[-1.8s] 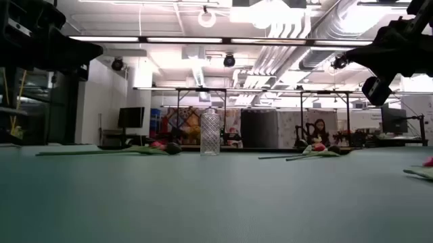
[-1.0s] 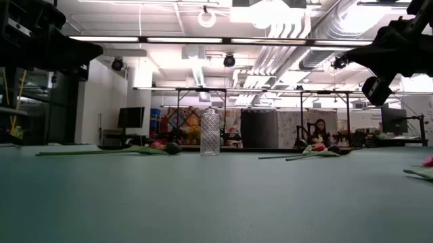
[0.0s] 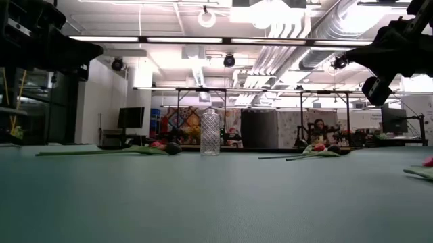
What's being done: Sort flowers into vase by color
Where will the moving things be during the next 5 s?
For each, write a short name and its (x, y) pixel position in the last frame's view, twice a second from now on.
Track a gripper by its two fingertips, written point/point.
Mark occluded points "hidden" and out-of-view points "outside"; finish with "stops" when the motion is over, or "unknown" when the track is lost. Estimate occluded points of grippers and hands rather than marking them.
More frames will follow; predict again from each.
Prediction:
black tulip: (124, 151) (124, 151) (124, 151) (124, 151) (124, 151) (124, 151) (124, 151) (124, 151) (124, 151) (124, 151) (132, 139)
robot's left gripper: (102, 51)/(102, 51) (102, 51)/(102, 51) (102, 51)/(102, 51) (102, 51)/(102, 51) (102, 51)/(102, 51) (102, 51)/(102, 51) (111, 27)/(111, 27) (155, 87)/(160, 81) (134, 139)/(143, 138) (125, 153)/(133, 155) (128, 152)/(129, 152)

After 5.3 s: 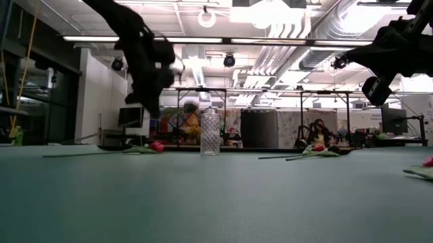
black tulip: (143, 122) (193, 55) (213, 36) (212, 44) (212, 52) (213, 61) (215, 71) (213, 76) (209, 80) (205, 83) (204, 84)
robot's left gripper: (157, 117)/(157, 117) (205, 25)/(205, 25) (216, 39)/(216, 39) (212, 44)/(212, 44) (214, 47)/(214, 47) (213, 48)/(213, 48) (218, 66)/(218, 66) (211, 73)/(214, 71) (198, 80)/(206, 74) (176, 75)/(184, 69) (161, 78)/(170, 71)

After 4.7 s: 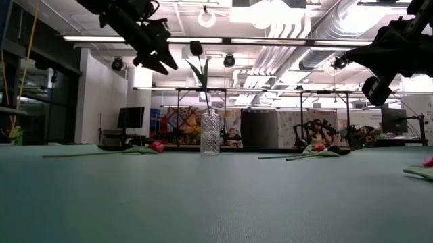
black tulip: (320, 154) (320, 154) (320, 154) (320, 154) (320, 154) (320, 154) (320, 154) (300, 102) (274, 50) (245, 53) (222, 57)
robot's left gripper: (168, 73)/(176, 68) (169, 78)/(178, 68) (158, 78)/(168, 65) (157, 74)/(166, 63) (151, 83)/(159, 72) (151, 83)/(160, 72) (151, 83)/(160, 71) (153, 79)/(161, 67) (156, 72)/(164, 60) (157, 68)/(164, 56) (157, 69)/(164, 56)
robot's right gripper: (347, 56)/(347, 56) (347, 56)/(347, 56) (338, 53)/(338, 53) (304, 53)/(304, 53) (306, 121)/(315, 125) (310, 149)/(325, 150) (317, 157)/(328, 157) (327, 133)/(328, 133) (266, 33)/(266, 33) (235, 39)/(235, 39) (221, 49)/(221, 49)

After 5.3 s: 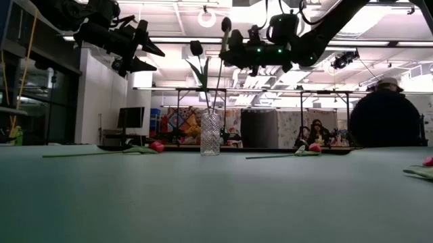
black tulip: (221, 63) (221, 79) (221, 83) stops
red tulip: (425, 171) (425, 171) (425, 171) (425, 171) (425, 171) (425, 171) (425, 171) (424, 170) (414, 169) (402, 169) (401, 169)
robot's left gripper: (157, 69)/(164, 56) (157, 69)/(164, 56) (158, 66)/(165, 54) (157, 62)/(161, 47) (157, 62)/(159, 45) (164, 59)/(169, 39) stops
robot's right gripper: (219, 55)/(219, 55) (214, 62)/(217, 66) (237, 71)/(246, 81) (294, 83)/(303, 95) (349, 56)/(367, 79) outside outside outside outside (416, 124)/outside outside

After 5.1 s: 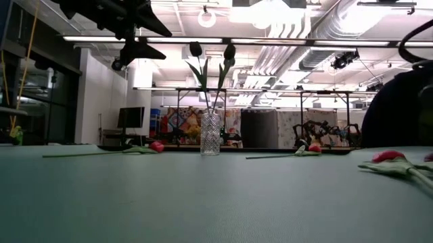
black tulip: hidden hidden (394, 167) (395, 167) (398, 166) (401, 165) (407, 165) (417, 166) (413, 148) (367, 103) (294, 58)
red tulip: (401, 169) (382, 171) (363, 173) (359, 173) stops
dark red tulip: (430, 164) (403, 166) (377, 168) (371, 168) (371, 168) (371, 168) (371, 168) (373, 167) (375, 166) stops
robot's left gripper: (166, 57)/(171, 37) (166, 57)/(171, 37) (165, 57)/(170, 37) (165, 57)/(170, 38) (165, 57)/(170, 37) (166, 56)/(171, 36) (166, 56)/(171, 36) (166, 56)/(171, 36) (168, 49)/(172, 26) (170, 27)/(170, 3) (164, 13)/outside
robot's right gripper: outside (392, 159)/outside (372, 130)/(417, 139) (365, 149)/(415, 160) (381, 154)/outside (382, 150)/outside (383, 144)/outside (400, 176)/outside outside (331, 80)/(331, 80) (244, 4)/(244, 4)

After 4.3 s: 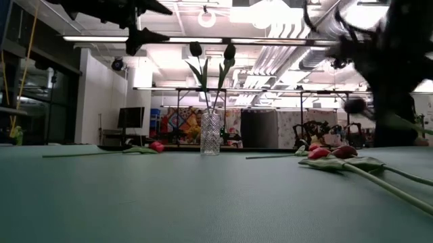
black tulip: (396, 122) (323, 76) (249, 31) (232, 27) (228, 33) (224, 39) (223, 47) (222, 54) (217, 69) (214, 81) (216, 81)
robot's left gripper: (170, 38)/(172, 15) (166, 13)/outside (165, 13)/outside (179, 12)/outside (181, 15)/outside (176, 14)/outside stops
robot's right gripper: (378, 120)/(379, 120) (272, 27)/(272, 27) (238, 11)/(238, 11) (231, 12)/(231, 12) (225, 26)/(225, 26) (224, 26)/(224, 26) (222, 33)/(222, 33) (220, 37)/(220, 37) (217, 39)/(222, 45) (215, 34)/(226, 47) (225, 2)/(232, 20)

